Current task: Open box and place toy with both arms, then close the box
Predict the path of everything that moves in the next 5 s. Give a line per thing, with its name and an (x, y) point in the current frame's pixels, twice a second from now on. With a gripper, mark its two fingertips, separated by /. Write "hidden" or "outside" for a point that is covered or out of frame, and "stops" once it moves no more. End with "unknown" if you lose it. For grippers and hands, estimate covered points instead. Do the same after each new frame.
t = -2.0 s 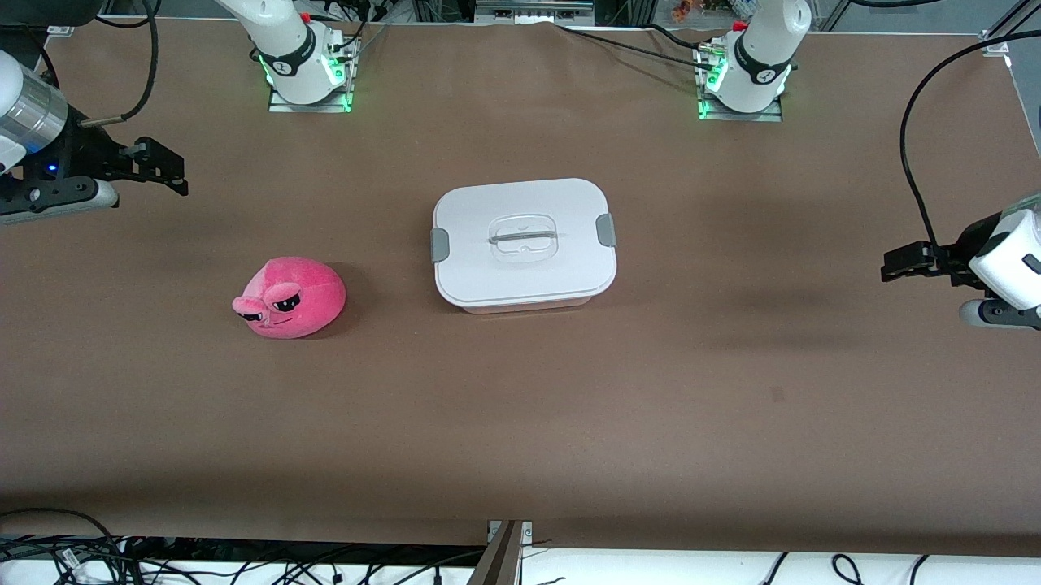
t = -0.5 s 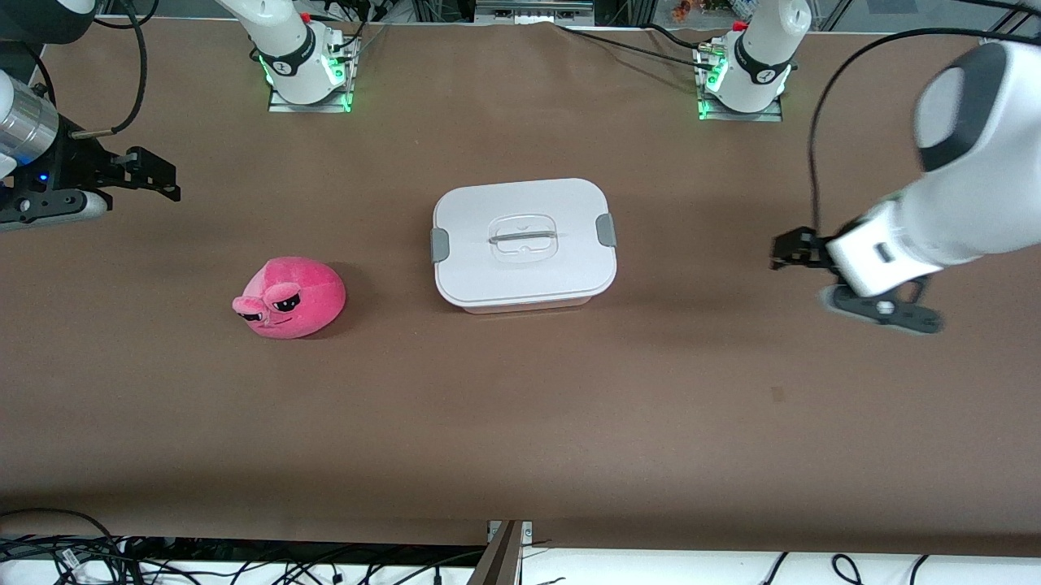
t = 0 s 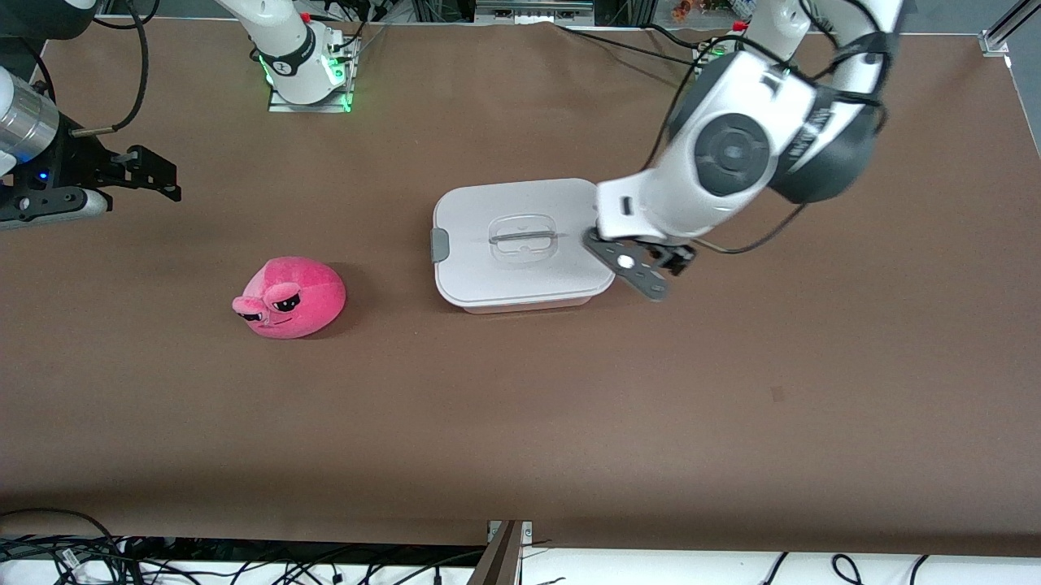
white box lid with grey clips: (524, 240) (524, 240) (524, 240) (524, 240) (524, 240) (535, 237) (593, 243) (669, 255) (840, 296) (901, 294) (899, 293)
robot's left gripper: (613, 225)/(657, 260) (543, 223)/(569, 267) (524, 219)/(537, 262) (522, 222)/(530, 262) (525, 233)/(527, 244) (529, 223)/(529, 226) (556, 212)/(557, 215) (669, 242)/(671, 246) (860, 285)/(863, 289) (918, 284)/(921, 287) (915, 284)/(917, 288)
robot's right gripper: (113, 204)/(175, 195) (113, 204)/(176, 195) (113, 203)/(175, 195) (112, 203)/(175, 195) (112, 203)/(175, 195) (111, 203)/(174, 195) (120, 223)/(182, 214) (164, 250)/(220, 241) (197, 275)/(247, 265) (233, 285)/(278, 275) (258, 293)/(293, 285)

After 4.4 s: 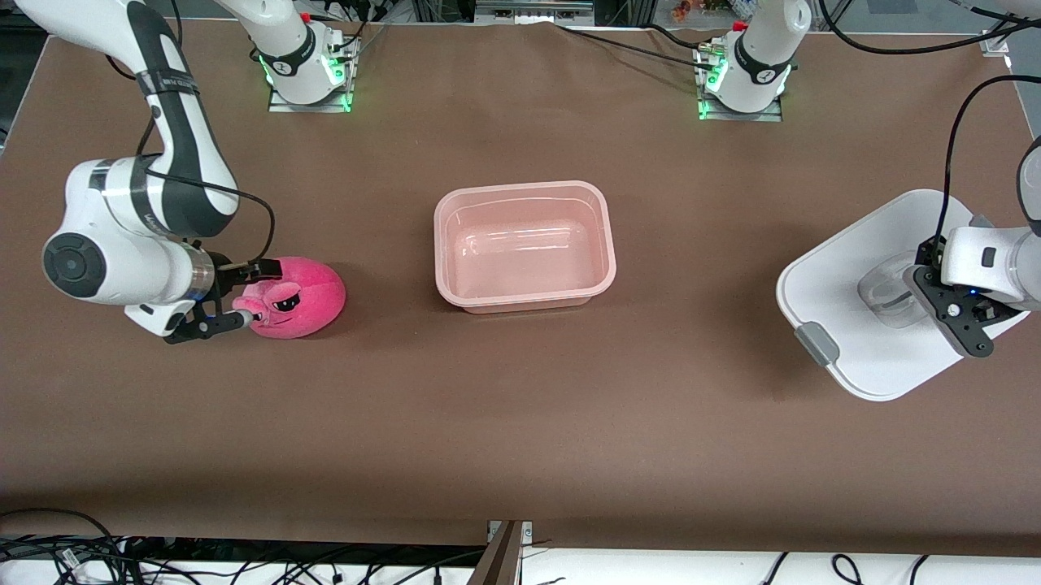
white box lid with grey clips: (901, 294) (899, 294) (897, 293) (896, 292) (896, 292) (896, 292) (896, 292) (895, 292) (892, 292) (805, 286) (749, 273)
pink plush toy: (291, 297) (299, 294) (308, 291) (337, 281) (394, 262) (451, 242) (480, 249) (485, 253) (536, 259) stops
robot's left gripper: (916, 284)/(919, 288) (915, 284)/(918, 288) (912, 283)/(915, 287) (911, 282)/(913, 285) (910, 282)/(913, 285) (910, 282)/(913, 285) (910, 282)/(913, 285) (909, 282)/(911, 285) (908, 281)/(911, 285) (810, 276)/(811, 280) (752, 263)/(753, 267)
robot's right gripper: (229, 284)/(275, 273) (254, 293)/(293, 284) (277, 291)/(285, 288) (312, 272)/(316, 270) (387, 247)/(389, 243) (458, 204)/(459, 201) (477, 228)/(478, 224) (484, 239)/(484, 230) (498, 254)/(504, 213) (498, 255)/(505, 211) (492, 260)/(500, 215)

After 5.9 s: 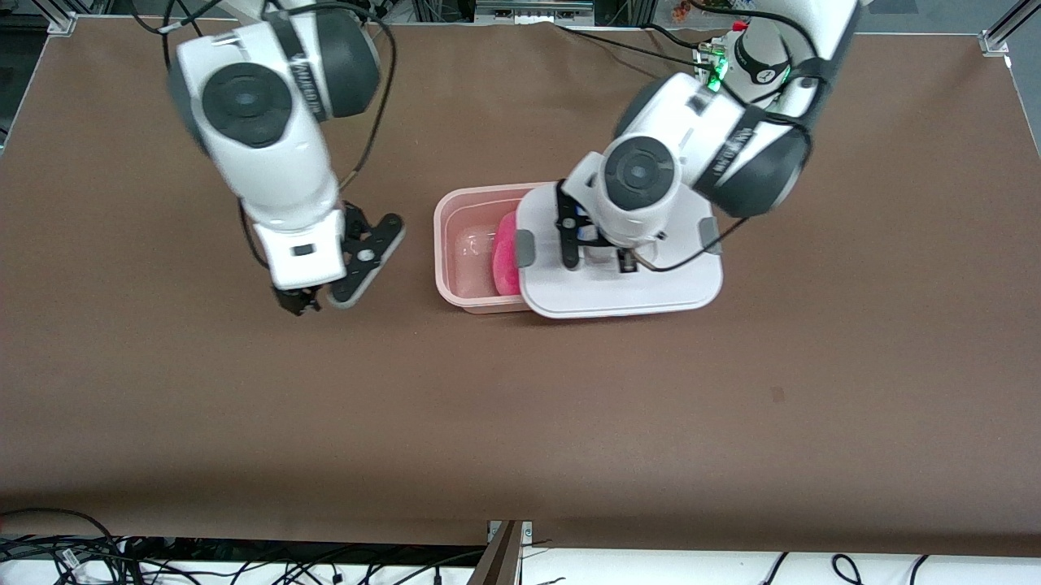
white box lid with grey clips: (618, 250) (551, 239) (520, 234) stops
robot's left gripper: (624, 239)/(625, 243) (541, 227)/(542, 231) (519, 219)/(520, 223) (522, 227)/(522, 230) (524, 230)/(524, 233) (526, 232)/(526, 236) (526, 236)/(526, 240) (527, 234)/(530, 255) (548, 242)/(573, 287) (661, 314)/(706, 351) (786, 342)/(851, 367)
robot's right gripper: (319, 303)/(356, 256) (207, 290)/(259, 245) (145, 273)/(201, 230) (111, 270)/(166, 229) (105, 245)/(163, 216) (104, 204)/(169, 189) (94, 199)/(161, 186) (114, 203)/(177, 193) (107, 205)/(172, 195) (108, 212)/(173, 202) (104, 216)/(170, 207)

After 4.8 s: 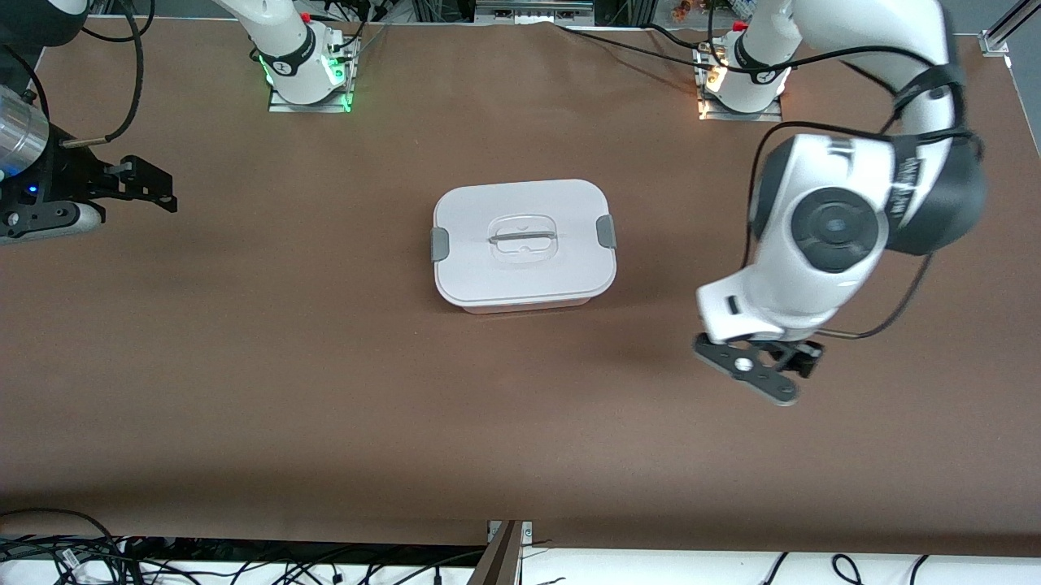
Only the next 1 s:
robot's left gripper: (724, 335)/(782, 366) (867, 329)/(937, 346) (898, 251)/(966, 253)

